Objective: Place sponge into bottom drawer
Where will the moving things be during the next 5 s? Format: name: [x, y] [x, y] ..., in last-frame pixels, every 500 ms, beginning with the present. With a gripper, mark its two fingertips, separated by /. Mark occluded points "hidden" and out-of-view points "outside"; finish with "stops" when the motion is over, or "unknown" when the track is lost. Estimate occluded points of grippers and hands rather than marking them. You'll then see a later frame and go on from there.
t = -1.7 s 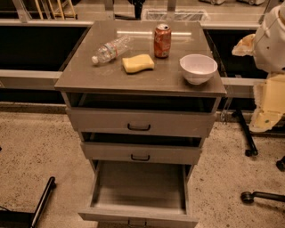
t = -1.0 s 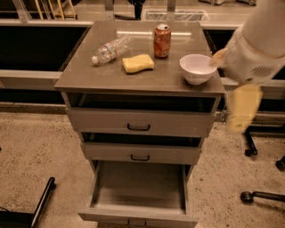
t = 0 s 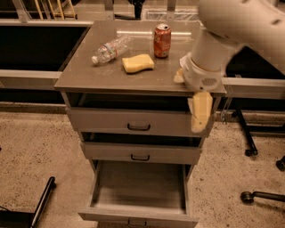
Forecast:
yellow sponge: [138, 64] [138, 64] [138, 64] [138, 64] [138, 64] [138, 64] [138, 64] [137, 64] [134, 63] [137, 70] [140, 76]
robot gripper with yellow fingers: [197, 131]/[175, 81] [188, 112]/[165, 64] [179, 93]/[155, 47] [176, 85]/[153, 38] [172, 81]/[152, 34] [160, 75]/[140, 36] [149, 73]/[131, 42] [140, 73]/[126, 49] [136, 71]/[126, 56] [139, 77]/[129, 63] [142, 84]/[132, 70]

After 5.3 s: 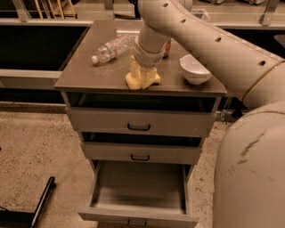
yellow sponge: [142, 80] [141, 83] [140, 86] [142, 93] [149, 110] [152, 125] [155, 133] [155, 157] [154, 167] [156, 169] [162, 179]
robot gripper with yellow fingers: [144, 88]/[134, 75] [142, 91]/[133, 77] [141, 94]/[132, 80] [143, 101]/[134, 88] [149, 118]/[141, 104] [152, 133]/[144, 119] [154, 141]/[148, 126] [156, 166]/[150, 151] [153, 176]/[149, 162] [156, 178]/[152, 163] [161, 186]/[158, 173]

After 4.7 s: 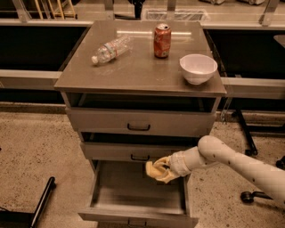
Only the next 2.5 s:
yellow sponge: [158, 171] [163, 182] [164, 191] [162, 197] [159, 198] [156, 200]
robot gripper with yellow fingers: [158, 179]/[154, 165] [162, 190]/[160, 176] [163, 199]/[160, 186] [161, 204]/[159, 191] [161, 207]/[156, 187] [162, 209]/[154, 183]

